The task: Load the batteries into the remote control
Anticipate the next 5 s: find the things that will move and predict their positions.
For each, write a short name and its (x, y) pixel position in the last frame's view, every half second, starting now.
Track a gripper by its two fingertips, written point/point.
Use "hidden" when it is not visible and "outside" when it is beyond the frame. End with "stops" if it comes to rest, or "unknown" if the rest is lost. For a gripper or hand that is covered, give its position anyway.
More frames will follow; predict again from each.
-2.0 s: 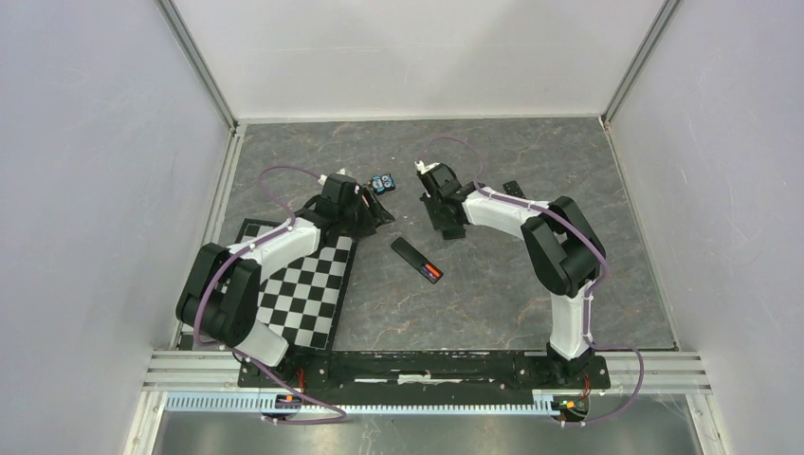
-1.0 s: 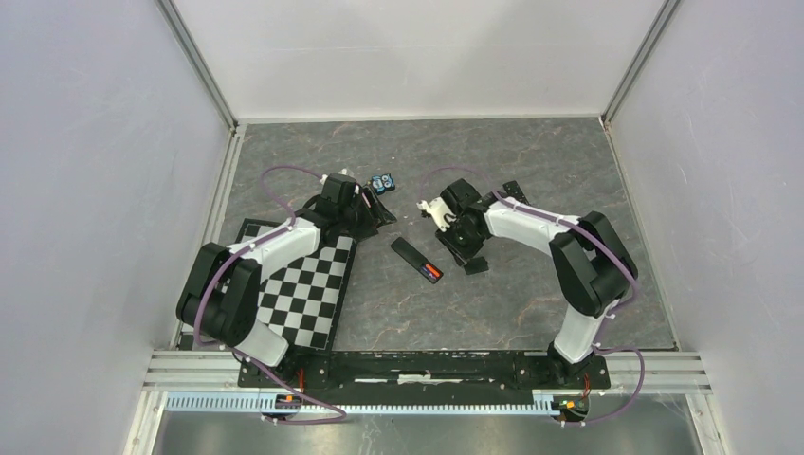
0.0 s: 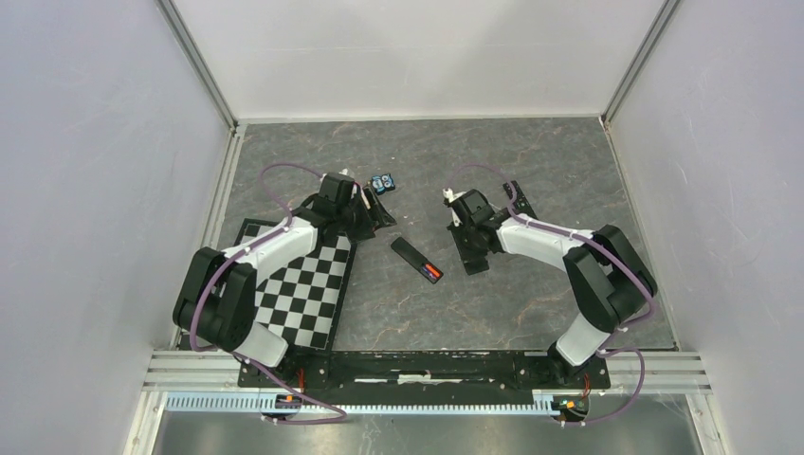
small black battery cover: (476, 265) (490, 274) (492, 274) (492, 274) (492, 274) (492, 274) (471, 274) (448, 268) (440, 270) (433, 273) (433, 273)
robot's left gripper: (376, 234)/(395, 222) (377, 230)/(397, 219) (376, 232)/(397, 221) (374, 232)/(395, 220) (372, 231)/(393, 219) (370, 230)/(392, 218) (367, 230)/(389, 217) (364, 231)/(386, 219) (357, 233)/(379, 220) stops
robot's right gripper: (464, 258)/(464, 258) (482, 283)/(486, 281) (478, 276)/(498, 264) (485, 285)/(501, 275) (487, 285)/(501, 275) (489, 283)/(498, 277) (469, 284)/(477, 277) (447, 276)/(455, 268) (436, 281)/(442, 273) (435, 281)/(440, 275) (428, 287)/(441, 270)

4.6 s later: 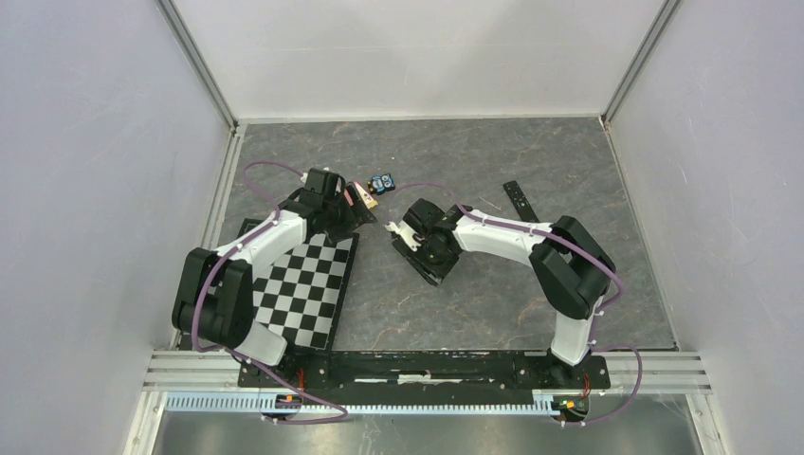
robot's right gripper: (434, 283)/(440, 275) (422, 281)/(439, 261) stops

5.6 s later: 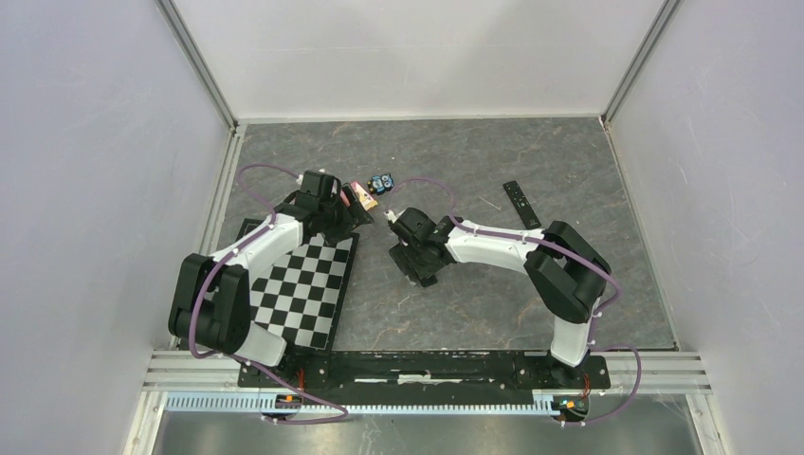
robot's left gripper: (350, 235)/(372, 220) (350, 235)/(372, 220) (350, 235)/(372, 220) (350, 236)/(372, 221) (367, 238)/(386, 225) (379, 244)/(397, 232) (383, 246)/(401, 235) stops
robot's right gripper: (414, 280)/(435, 265) (419, 277)/(431, 269) (428, 272)/(437, 263) (431, 275)/(444, 252) (439, 265)/(463, 253) (435, 271)/(456, 270) (439, 270)/(449, 270) (442, 269)/(448, 271) (449, 275)/(452, 276) (445, 267)/(457, 269) (426, 267)/(447, 260)

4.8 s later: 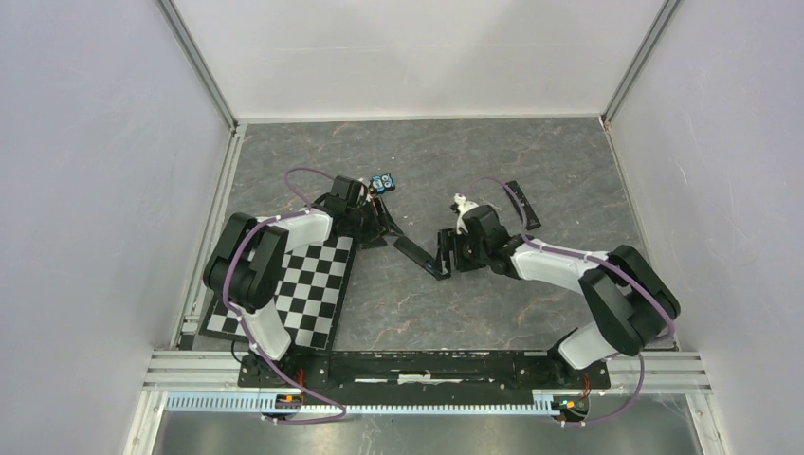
robot's right gripper: (434, 267)/(455, 263) (430, 267)/(443, 260) (429, 271)/(445, 259) (426, 276)/(445, 259) (433, 278)/(446, 262) (433, 273)/(440, 265) (429, 271)/(436, 262) (423, 277)/(440, 258) (433, 265)/(453, 251) (436, 265)/(445, 260) (431, 264)/(439, 259)

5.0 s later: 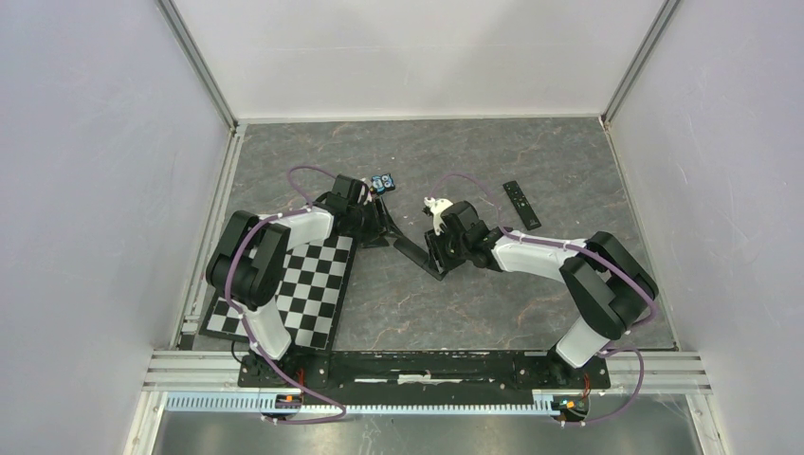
robot's left gripper: (389, 243)/(403, 236) (388, 243)/(404, 234) (390, 236)/(403, 230) (395, 237)/(406, 232) (397, 238)/(407, 234) (398, 240)/(405, 237) (397, 237)/(402, 235) (380, 214)/(393, 209) (343, 201)/(373, 187) (320, 207)/(351, 191) (321, 212)/(352, 197)
robot's right gripper: (431, 263)/(439, 259) (427, 257)/(445, 249) (451, 269)/(466, 269) (446, 275)/(455, 276) (443, 273)/(449, 274) (441, 273)/(445, 274) (437, 272)/(440, 273) (434, 260)/(450, 259) (413, 256)/(430, 236) (410, 262)/(421, 246) (421, 248)/(429, 240)

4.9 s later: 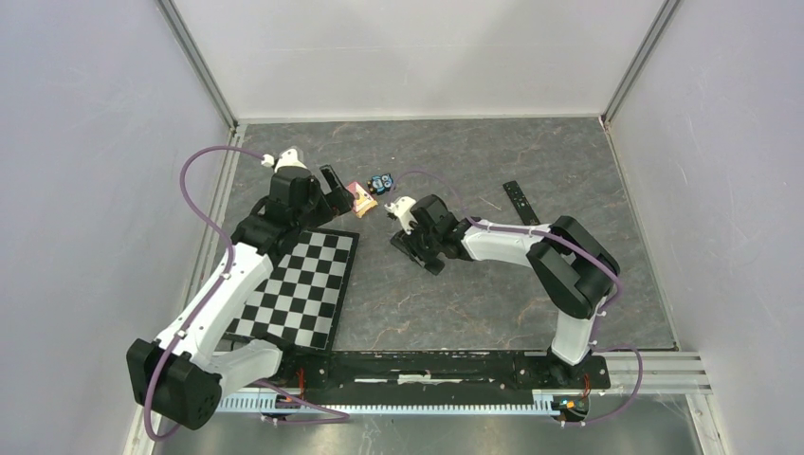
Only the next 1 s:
small black battery cover: (433, 265) (475, 244) (490, 236)
black remote control with battery compartment: (417, 253) (466, 229) (482, 221)
robot's right gripper: (415, 254)/(422, 246) (474, 221)/(485, 217) (477, 213)/(504, 207)

